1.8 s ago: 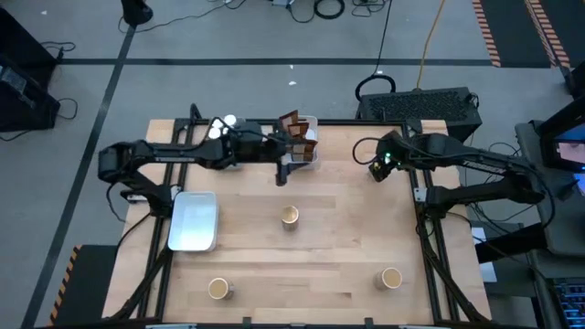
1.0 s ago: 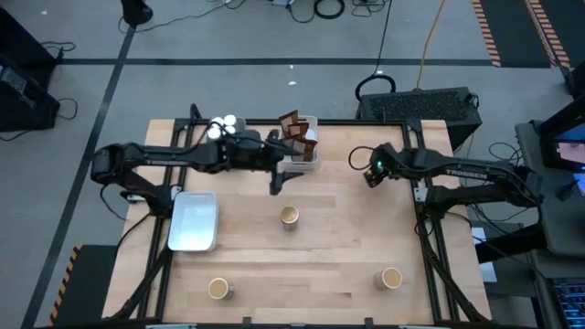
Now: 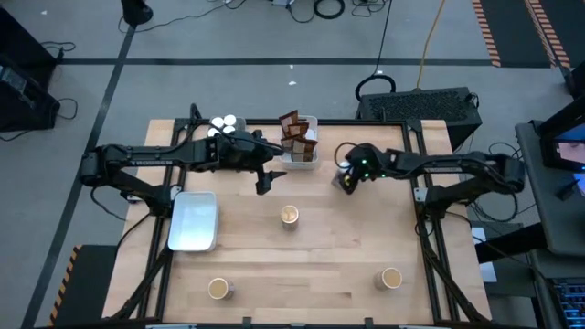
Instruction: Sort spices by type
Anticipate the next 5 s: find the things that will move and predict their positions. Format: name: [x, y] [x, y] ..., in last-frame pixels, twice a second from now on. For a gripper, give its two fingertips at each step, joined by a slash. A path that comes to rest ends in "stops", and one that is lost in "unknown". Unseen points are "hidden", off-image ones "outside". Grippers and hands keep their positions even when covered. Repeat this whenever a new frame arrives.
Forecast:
white-capped spice bottle: [341, 175] [304, 177] [292, 187] [294, 186] [294, 186] [294, 186] [294, 186] [293, 186] [292, 186] [288, 184] [269, 174]
robot's left gripper: [284, 154]/[287, 172] [279, 158]/[282, 176] [272, 163]/[274, 181] [272, 163]/[274, 181] [280, 161]/[283, 179] [297, 169]/[298, 186] [301, 175]/[302, 192] [297, 171]/[300, 187] [296, 173]/[298, 189] [297, 176]/[298, 188] [276, 165]/[277, 177]
robot's right gripper: [338, 176]/[344, 169] [303, 178]/[306, 169] [291, 189]/[293, 179] [293, 189]/[295, 173] [320, 178]/[322, 160] [342, 172]/[347, 154] [348, 175]/[354, 160] stops

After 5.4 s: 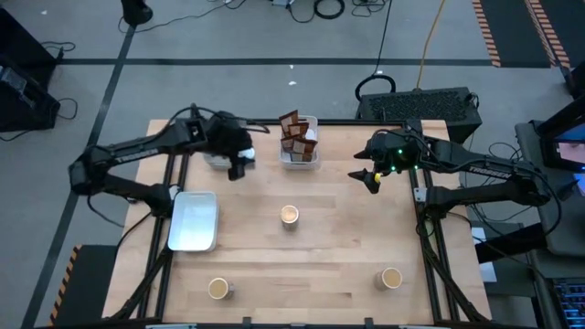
white-capped spice bottle: [247, 158] [237, 151] [232, 148] [234, 150] [234, 149] [233, 149] [232, 149] [232, 149] hidden hidden hidden
robot's left gripper: [254, 148]/[256, 161] [236, 137]/[238, 149] [232, 141]/[234, 153] [239, 144]/[240, 155] [238, 138]/[240, 149] [239, 138]/[240, 150] [234, 140]/[235, 152] [234, 141]/[235, 153] [235, 141]/[236, 153] [236, 139]/[237, 152] [238, 133]/[239, 145]

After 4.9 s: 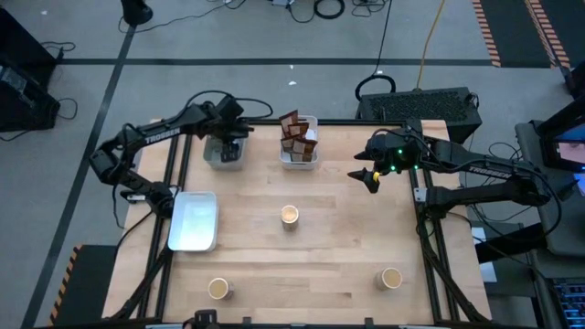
robot's left gripper: [238, 134]/[239, 147] [249, 141]/[250, 154] [287, 179]/[282, 194] [296, 211]/[289, 225] [302, 216]/[295, 230] [297, 215]/[290, 229] [296, 209]/[285, 230] [299, 207]/[288, 227] [298, 207]/[288, 227] [294, 207]/[286, 223] [258, 188]/[260, 205]

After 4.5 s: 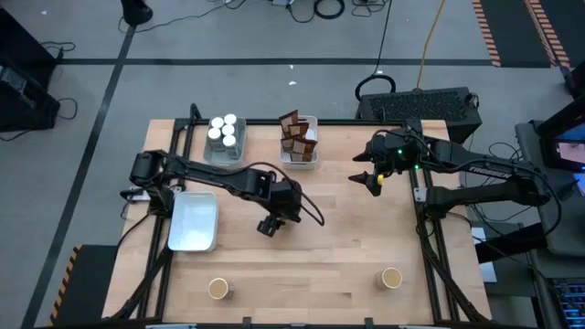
tan-lidded spice jar: [288, 217] hidden hidden hidden [203, 203] hidden hidden hidden hidden hidden [208, 200]
robot's left gripper: [294, 207]/[286, 223] [258, 188]/[260, 205] [222, 177]/[233, 190] [197, 186]/[211, 196] [198, 192]/[211, 202] [203, 191]/[216, 201] [201, 188]/[217, 201] [202, 187]/[217, 202] [213, 181]/[230, 194] [224, 222]/[229, 242] [219, 254]/[216, 280]
robot's right gripper: [348, 178]/[353, 161] [348, 177]/[351, 160] [344, 174]/[348, 156] [339, 176]/[342, 158] [336, 176]/[339, 158] [319, 177]/[319, 161] [314, 176]/[313, 176] [314, 180]/[314, 180] [318, 202]/[318, 202] [314, 215]/[314, 215] [313, 235]/[313, 235]

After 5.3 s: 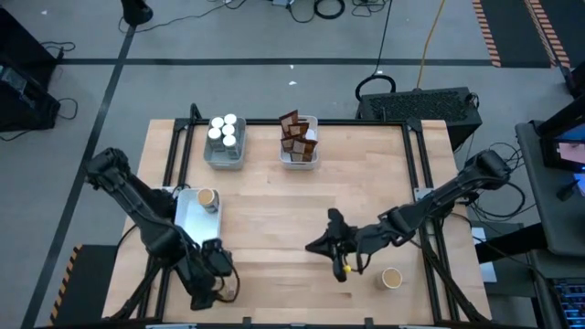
tan-lidded spice jar: [220, 289] [220, 289] [220, 289] [220, 289] [214, 280] [201, 262] hidden hidden hidden hidden hidden
robot's left gripper: [226, 270]/[222, 297] [228, 276]/[227, 303] [225, 279]/[223, 306] [224, 277]/[223, 304] [221, 279]/[220, 299] [201, 237]/[202, 256] [191, 210]/[192, 229] [190, 208]/[192, 226] [194, 204]/[197, 221] [196, 202]/[199, 223] [195, 206]/[198, 227]
robot's right gripper: [306, 247]/[306, 247] [302, 257]/[302, 257] [303, 259]/[303, 259] [301, 256]/[301, 256] stops

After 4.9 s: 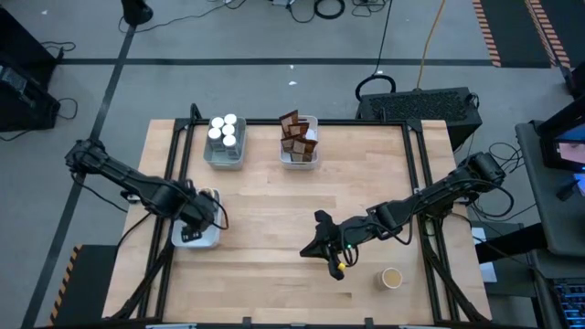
robot's left gripper: [195, 204]/[198, 225] [199, 205]/[204, 225] [207, 223]/[209, 235] [204, 233]/[204, 233] [195, 228]/[195, 228] [190, 219]/[190, 219] [187, 212]/[187, 212] [199, 221]/[199, 221] [276, 238]/[275, 238] [319, 224]/[319, 229] [331, 219]/[330, 234]
robot's right gripper: [300, 254]/[300, 254] [300, 254]/[300, 254] [301, 256]/[301, 256] [301, 255]/[301, 255] [301, 255]/[301, 255] [302, 256]/[302, 256] [302, 256]/[302, 256] [302, 256]/[302, 256] [330, 253]/[330, 253] [398, 298]/[398, 298] [411, 297]/[411, 297]

